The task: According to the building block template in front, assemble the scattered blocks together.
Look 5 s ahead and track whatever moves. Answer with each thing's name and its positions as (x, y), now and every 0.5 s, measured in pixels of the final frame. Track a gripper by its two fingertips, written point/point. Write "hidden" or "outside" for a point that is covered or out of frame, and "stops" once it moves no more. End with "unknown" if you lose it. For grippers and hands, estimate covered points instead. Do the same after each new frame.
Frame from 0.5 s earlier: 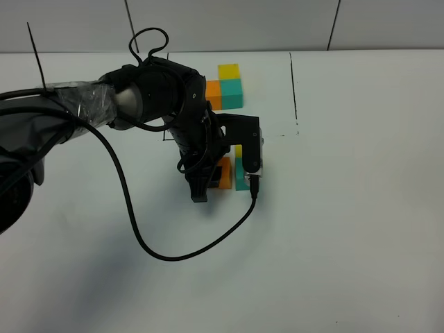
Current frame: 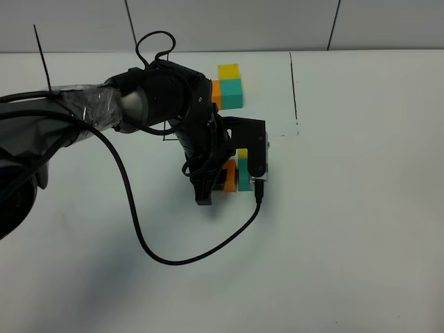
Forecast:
black robot gripper: (220, 187)/(223, 166) (221, 184)/(225, 164) (223, 182)/(226, 161) (223, 182)/(227, 161) (221, 193)/(226, 155) (222, 186)/(226, 146) outside outside outside outside outside

